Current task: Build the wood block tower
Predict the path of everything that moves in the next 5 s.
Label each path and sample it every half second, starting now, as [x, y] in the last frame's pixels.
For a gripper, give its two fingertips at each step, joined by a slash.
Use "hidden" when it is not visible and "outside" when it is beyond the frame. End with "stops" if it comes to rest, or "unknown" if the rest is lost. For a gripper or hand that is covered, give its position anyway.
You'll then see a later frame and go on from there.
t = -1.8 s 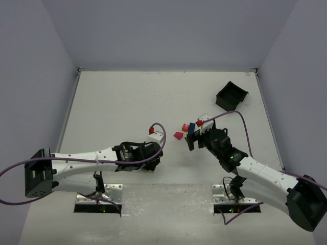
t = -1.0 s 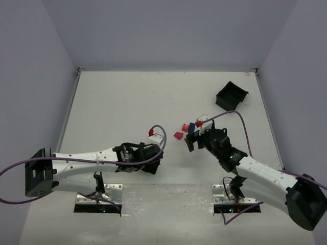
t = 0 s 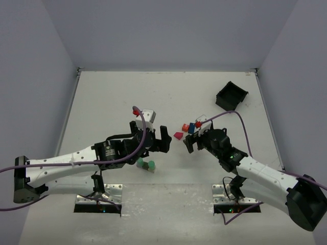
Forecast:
robot's left gripper: [152, 133]/[171, 138] [137, 114]/[155, 112] [117, 117]/[133, 109] [109, 121]/[123, 110] [104, 126]/[118, 115] [105, 125]/[119, 115] [107, 125]/[122, 115] stops
robot's right gripper: [183, 140]/[197, 131] [184, 139]/[199, 132] [192, 133]/[208, 131] [195, 133]/[212, 134] [197, 135]/[213, 138] [190, 130]/[206, 132] [186, 131]/[202, 132] [187, 129]/[203, 130] [190, 129]/[205, 130] [188, 128]/[198, 128] [191, 128]/[195, 128]

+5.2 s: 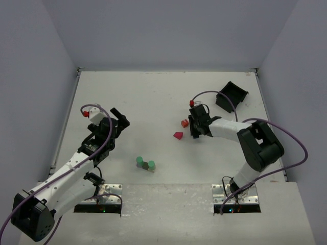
robot's right gripper: [192, 131]/[196, 131] [167, 138]/[170, 135] [147, 157]/[149, 152] [145, 162]/[146, 157] [142, 161]/[144, 157] [142, 161]/[144, 157] [142, 162]/[144, 157] [141, 163]/[144, 157] [142, 162]/[145, 156] [142, 164]/[146, 156] [140, 166]/[147, 153]

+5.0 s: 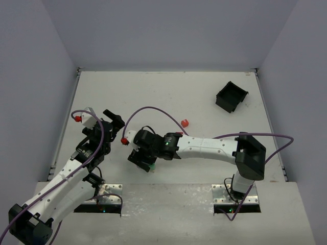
robot's right gripper: [140, 167]/[148, 153] [139, 170]/[148, 153] [142, 172]/[151, 156] [142, 175]/[151, 159] [142, 176]/[151, 160] [143, 175]/[152, 159] [156, 154]/[168, 140] [177, 146]/[191, 138] [171, 139]/[183, 133] [179, 135]/[183, 134] [193, 142]/[198, 140]

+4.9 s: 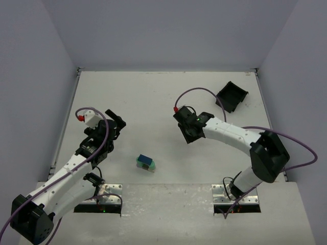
orange-red cube: hidden hidden hidden hidden hidden [185, 123] [185, 123] hidden [192, 131] [198, 135] [198, 136]
crimson triangular block: hidden [207, 155] [198, 152] [193, 151] stops
robot's right gripper: [190, 140]/[195, 138] [207, 158]/[211, 155] [198, 155]/[201, 151] [186, 152]/[194, 143] [181, 146]/[195, 137] [182, 144]/[197, 137] [180, 126]/[193, 122] [182, 125]/[186, 123] [197, 138]/[201, 136] [196, 140]/[202, 136] [188, 135]/[200, 129]

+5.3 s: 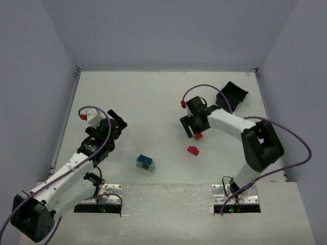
robot's left gripper: [106, 128]/[121, 118] [106, 128]/[121, 118] [106, 128]/[121, 118] [107, 128]/[121, 119] [106, 128]/[121, 118] [106, 127]/[120, 117] [106, 127]/[120, 117] [105, 128]/[120, 118] [104, 132]/[118, 121] [102, 133]/[115, 121] [100, 134]/[113, 121]
robot's right gripper: [189, 136]/[201, 131] [195, 137]/[202, 135] [194, 135]/[198, 134] [159, 143]/[162, 139] [148, 153]/[150, 149] [145, 161]/[147, 156] [144, 160]/[146, 156] [145, 160]/[147, 155] stops

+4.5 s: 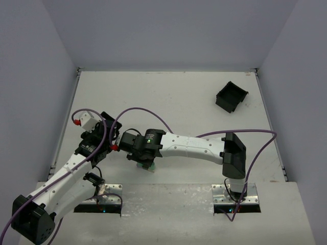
robot's left gripper: [102, 133]/[115, 121] [100, 134]/[113, 121] [95, 135]/[106, 120] [85, 129]/[94, 112] [77, 130]/[85, 113] stops
robot's right gripper: [147, 161]/[149, 156] [147, 161]/[149, 156] [146, 161]/[148, 156] [139, 157]/[141, 153] [139, 157]/[141, 153] [139, 156]/[142, 151] [144, 159]/[146, 154] stops

